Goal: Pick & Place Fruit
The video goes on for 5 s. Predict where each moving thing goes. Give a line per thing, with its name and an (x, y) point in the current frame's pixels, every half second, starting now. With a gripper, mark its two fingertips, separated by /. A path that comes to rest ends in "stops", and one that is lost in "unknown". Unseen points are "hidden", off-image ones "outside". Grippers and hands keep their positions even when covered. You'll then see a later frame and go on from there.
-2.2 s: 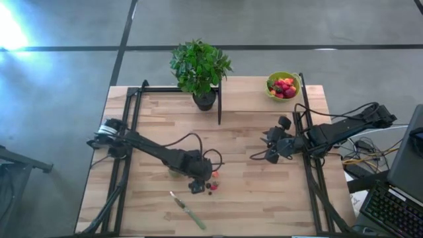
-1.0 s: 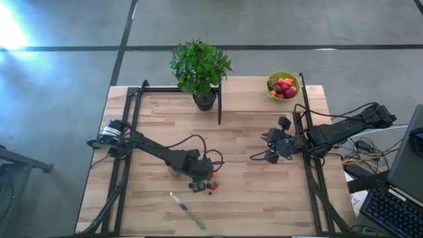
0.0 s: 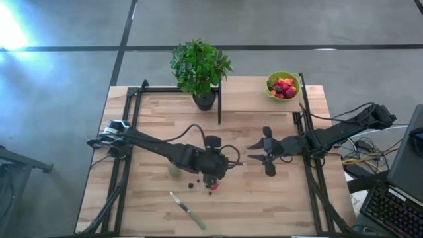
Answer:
red strawberry: hidden (236, 151) (241, 148) (241, 147) (241, 145) (244, 130) (259, 100) (273, 86) (276, 82) stops
robot's left gripper: (220, 154)/(220, 159) (237, 147)/(235, 151) (242, 145)/(240, 148) (242, 144)/(240, 148) (242, 144)/(240, 148) (236, 134)/(234, 145) (230, 136)/(231, 149) (233, 141)/(236, 153) (232, 141)/(236, 153) (232, 141)/(236, 153) (230, 144)/(232, 156)
robot's right gripper: (248, 156)/(247, 150) (247, 157)/(247, 148) (245, 154)/(245, 145) (245, 149)/(245, 148) (245, 148)/(245, 148) (250, 130)/(250, 130) (270, 97)/(270, 97) (284, 86)/(284, 86) (283, 82)/(283, 82) (283, 82)/(284, 81) (274, 93)/(278, 88)

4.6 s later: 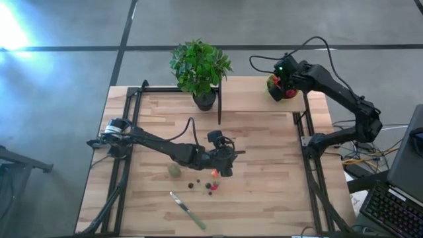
robot's left gripper: (232, 141)/(236, 153) (228, 148)/(230, 160) (216, 162)/(215, 174) (196, 176)/(197, 189) (190, 180)/(196, 191) (188, 180)/(195, 191) (189, 180)/(195, 190) (191, 181)/(194, 187) (192, 183)/(194, 187) stops
robot's right gripper: (283, 83)/(285, 80) (272, 97)/(275, 93) (263, 122)/(264, 120) (260, 131)/(261, 128) (259, 131)/(260, 127) (258, 131)/(259, 127) (258, 130)/(259, 128) (258, 131)/(259, 127) (258, 131)/(259, 127) (246, 155)/(244, 149) (235, 166)/(234, 161)

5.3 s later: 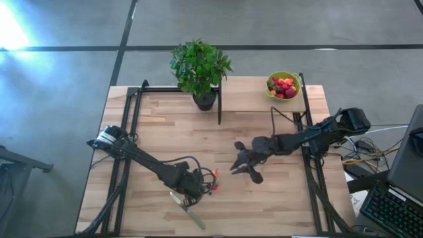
blackberry: hidden hidden hidden (233, 163) (234, 162) (234, 160) (235, 158) (235, 157) (242, 144) (255, 113) (262, 97)
robot's left gripper: (192, 186)/(192, 186) (201, 178)/(201, 179) (223, 172)/(223, 172) (235, 159)/(235, 159) (235, 159)/(235, 159) (236, 156)/(236, 156) (236, 153)/(236, 153) (237, 154)/(237, 154) (236, 149)/(237, 159) stops
robot's right gripper: (232, 173)/(230, 171) (234, 176)/(234, 174) (240, 167)/(239, 167) (241, 162)/(241, 162) (239, 162)/(238, 156) (239, 163)/(237, 154) (238, 159)/(238, 156) (238, 156)/(238, 156) (242, 147)/(242, 147) (255, 113)/(255, 113) (267, 89)/(267, 89)

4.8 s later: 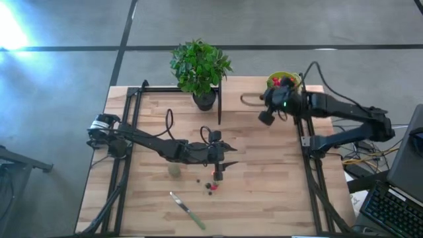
blackberry: (262, 97) hidden hidden hidden hidden (280, 83) stops
robot's left gripper: (236, 148)/(237, 160) (236, 148)/(237, 160) (236, 148)/(237, 160) (236, 148)/(237, 160) (234, 150)/(235, 161) (231, 151)/(232, 162) (210, 171)/(209, 182) (201, 177)/(201, 188) (197, 176)/(198, 184) (198, 177)/(199, 184) (200, 178)/(201, 185)
robot's right gripper: (262, 97)/(262, 97) (277, 80)/(277, 80) (276, 79)/(276, 79) (276, 79)/(278, 77) (267, 101)/(269, 96) (271, 133)/(271, 131) (260, 150)/(260, 149) stops

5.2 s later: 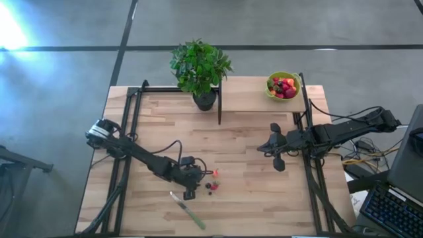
robot's left gripper: (201, 178)/(201, 186) (200, 178)/(200, 186) (199, 179)/(199, 183) (200, 180)/(200, 182) (222, 161)/(222, 164) (239, 155)/(239, 158) (240, 159)/(240, 162) (234, 160)/(234, 163) (233, 159)/(233, 165) (220, 156)/(221, 164) (208, 145)/(211, 153)
robot's right gripper: (257, 150)/(257, 150) (257, 150)/(257, 150) (257, 150)/(257, 150) (257, 150)/(257, 150) (256, 149)/(256, 149) (256, 144)/(256, 144) (256, 145)/(256, 145) (256, 145)/(256, 145) (256, 145)/(256, 145) (253, 149)/(253, 149) (236, 158)/(236, 158)

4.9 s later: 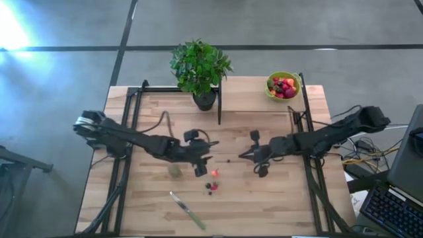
orange strawberry: (215, 174) (215, 174) (215, 174) (215, 174) (215, 175) (214, 172) (223, 146) (247, 110) hidden hidden hidden
robot's left gripper: (210, 146)/(212, 155) (202, 137)/(204, 146) (198, 139)/(201, 147) stops
robot's right gripper: (239, 156)/(239, 156) (227, 166)/(225, 160) (222, 175)/(218, 167) (218, 176)/(215, 170) (217, 175)/(217, 174) (217, 172)/(217, 172) (226, 148)/(226, 148) (255, 106)/(255, 106) (275, 83)/(275, 83) (279, 83)/(279, 83) (279, 84)/(280, 83)

